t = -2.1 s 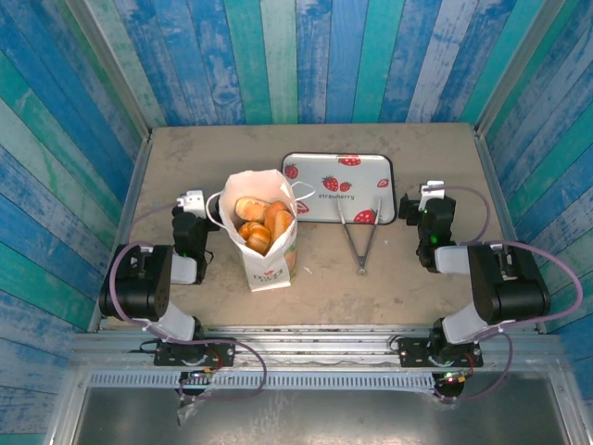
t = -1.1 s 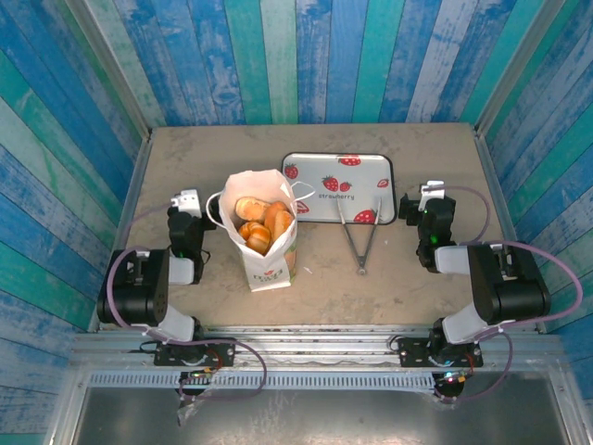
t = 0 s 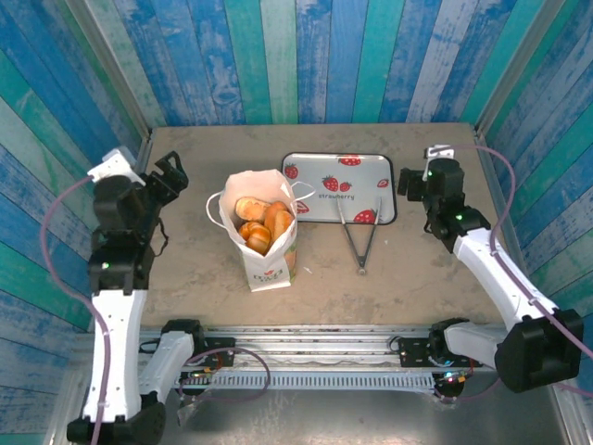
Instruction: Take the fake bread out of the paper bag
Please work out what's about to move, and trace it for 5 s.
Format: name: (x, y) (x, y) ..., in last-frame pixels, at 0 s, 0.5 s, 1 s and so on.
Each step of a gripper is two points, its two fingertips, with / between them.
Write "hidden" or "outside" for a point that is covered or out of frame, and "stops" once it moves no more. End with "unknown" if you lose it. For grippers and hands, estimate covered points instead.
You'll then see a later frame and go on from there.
white paper bag: (261, 229) (261, 229) (261, 229) (260, 228) (250, 223) (233, 213) (236, 183) (237, 171) (241, 172) stops
pumpkin-shaped bun: (255, 237) (255, 237) (255, 237) (253, 237) (243, 232) (223, 222) (227, 190) (231, 173) (234, 174) stops
pale twisted bread: (252, 210) (252, 210) (252, 210) (251, 210) (243, 205) (228, 194) (234, 163) (246, 151) (250, 153) (255, 154) (257, 155)
long brown bread roll: (274, 217) (274, 217) (274, 217) (273, 216) (263, 212) (244, 206) (244, 177) (247, 164) (252, 167) (257, 171) (258, 172)
golden oval bread roll: (282, 228) (282, 228) (282, 228) (280, 227) (270, 224) (252, 221) (241, 200) (241, 185) (244, 187) stops
robot's left gripper: (146, 174)/(175, 155) (181, 194)/(211, 182) (221, 217)/(248, 211) (214, 213)/(231, 210) (217, 203)/(217, 203) (199, 182)/(200, 182) (214, 141)/(214, 141) (234, 122)/(234, 122) (252, 128)/(252, 128) (256, 133)/(256, 133) (256, 134)/(257, 134)
robot's right gripper: (406, 171)/(443, 173) (379, 180)/(416, 179) (365, 182)/(403, 178) (364, 183)/(402, 178) (364, 183)/(401, 178) (363, 183)/(400, 179) (365, 184)/(402, 181) (362, 193)/(398, 193) (360, 233)/(393, 232) (346, 245)/(378, 244) (347, 245)/(378, 247)

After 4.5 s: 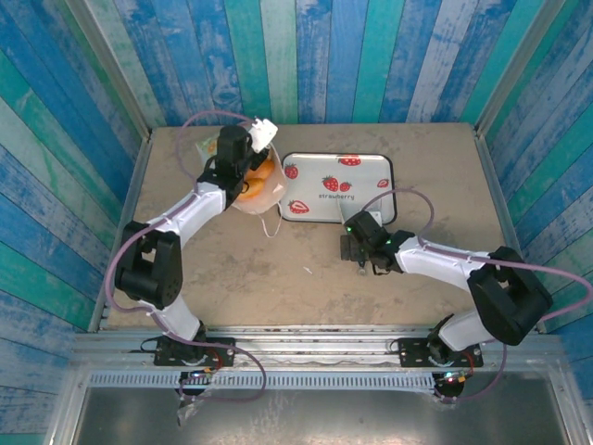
metal tongs: (359, 235) (359, 235) (359, 235) (361, 236) (357, 235) (339, 223) (329, 222) (309, 218) (291, 206) (284, 192) (279, 184)
pale twisted bread: (255, 154) (257, 155) (259, 157) (259, 157) (260, 157) (261, 156) (263, 154) (267, 150) stops
long brown bread roll: (257, 171) (258, 172) (259, 173) (259, 173) (259, 173) (260, 173) (261, 172) (267, 170) stops
robot's left gripper: (256, 133)/(256, 133) (256, 134)/(257, 134) (256, 132)/(256, 132) (255, 132)/(255, 132) (254, 132)/(254, 132) (253, 132)/(254, 132) (249, 125)/(249, 125) (251, 122)/(251, 122) stops
robot's right gripper: (346, 245)/(378, 244) (347, 245)/(378, 247) (348, 240)/(376, 243) (352, 241)/(369, 242) (358, 246)/(364, 246) (336, 230)/(342, 229) (325, 233)/(331, 232) (306, 230)/(316, 227) (290, 217)/(301, 215) (282, 202)/(295, 201) (275, 195)/(288, 196)

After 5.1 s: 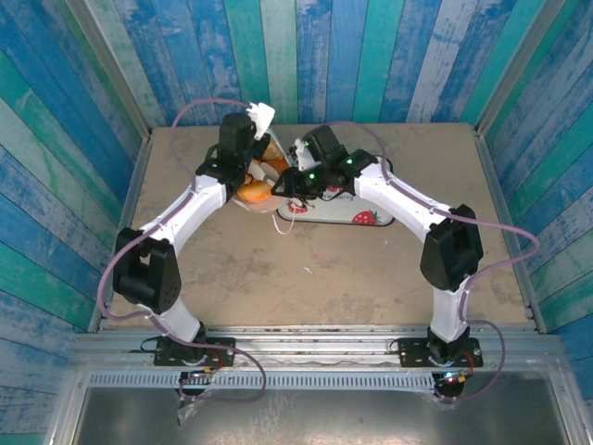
metal tongs: (278, 183) (275, 181) (274, 180) (275, 181) (284, 187) (300, 195) (320, 202) (365, 198) (390, 190) (395, 184) (391, 181)
pumpkin-shaped bun: (246, 170) (246, 170) (246, 169) (247, 168) (252, 171) (264, 176) (279, 178) (329, 172) (366, 171) stops
robot's right gripper: (273, 193)/(286, 194) (270, 191)/(283, 193) (267, 191)/(280, 193) (269, 191)/(278, 192) (280, 198)/(289, 199) (293, 205)/(301, 205) (312, 212)/(320, 212) (363, 206)/(371, 208) (386, 202)/(395, 205) (389, 192)/(397, 196) (387, 189)/(394, 193)

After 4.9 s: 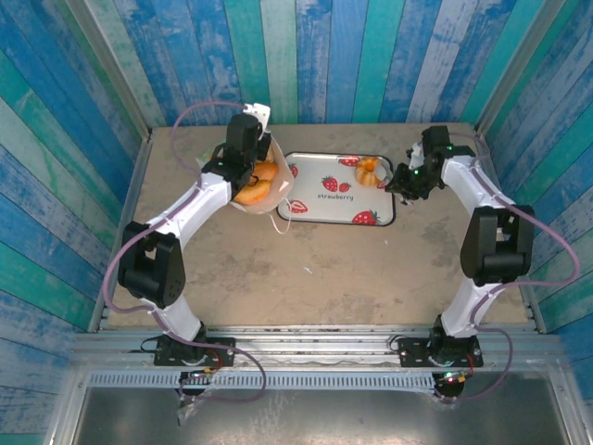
metal tongs: (391, 182) (391, 180) (393, 179) (394, 178) (387, 183) (342, 192) (309, 193) (300, 180) (292, 168) (288, 162) (287, 161)
golden oval bread roll: (251, 192) (251, 192) (251, 192) (251, 192) (251, 192) (251, 192) (253, 192) (256, 190) (260, 188) stops
robot's right gripper: (387, 190)/(394, 193) (387, 188)/(394, 192) (387, 187)/(397, 192) (390, 183)/(401, 189) (382, 189)/(393, 193) (339, 202)/(350, 203) (298, 209)/(309, 209) (280, 184)/(292, 183) (280, 174)/(294, 175) (277, 171)/(292, 172) (283, 171)/(290, 171)

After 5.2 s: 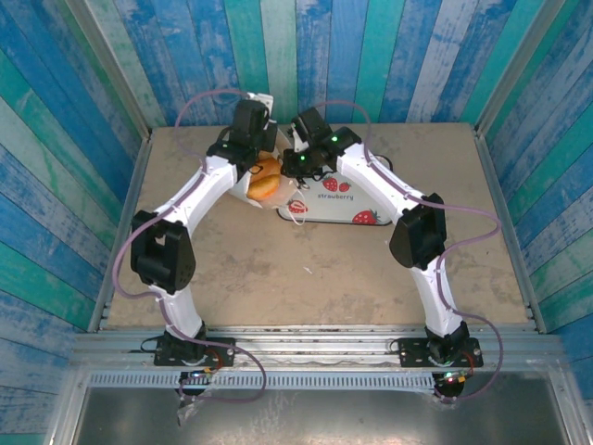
metal tongs: (286, 160) (293, 163) (299, 165) (302, 167) (315, 169) (333, 170) (351, 171) (358, 174) (357, 179) (359, 189) (363, 202)
pale twisted bread: (266, 150) (269, 148) (271, 147) (273, 146) (287, 146) (309, 148) (331, 150) (340, 153) (339, 157) (341, 163) (345, 170)
robot's left gripper: (262, 125)/(262, 125) (261, 118)/(261, 118) (261, 116)/(261, 116) (261, 117)/(261, 117) (249, 113)/(249, 113) (249, 116)/(249, 116) stops
robot's right gripper: (283, 172)/(290, 172) (290, 175)/(298, 174) (297, 178)/(305, 177) (296, 175)/(304, 173) (306, 181)/(314, 180) (341, 168)/(349, 167) (357, 179)/(365, 179) (352, 178)/(359, 179) (351, 181)/(358, 182) (355, 198)/(364, 199) (359, 212)/(369, 213)

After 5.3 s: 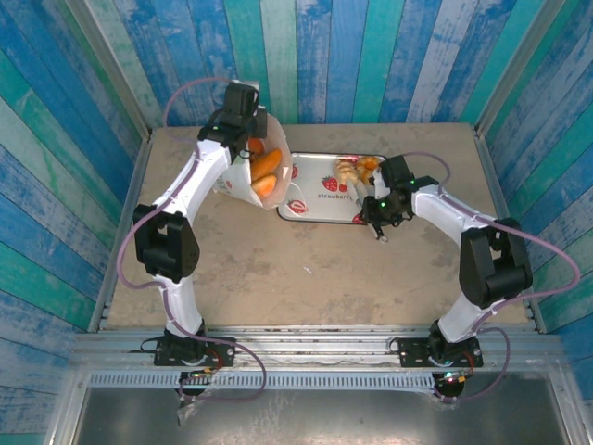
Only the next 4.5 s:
metal tongs: (366, 210) (372, 213) (376, 213) (346, 197) (309, 193) (300, 192) (295, 193) (293, 195) (292, 197) (286, 197)
robot's left gripper: (253, 117)/(253, 117) (253, 117)/(253, 117) (253, 118)/(253, 118) (254, 118)/(254, 118) (254, 118)/(255, 118) (255, 119)/(255, 119) (259, 124)/(259, 124) (261, 133)/(262, 133) stops
robot's right gripper: (361, 218)/(372, 218) (366, 226)/(377, 226) (368, 224)/(379, 225) (341, 206)/(351, 207) (309, 203)/(319, 205) (297, 201)/(307, 205) (293, 201)/(304, 205) (291, 204)/(303, 208) (291, 206)/(303, 210) (287, 205)/(298, 210)

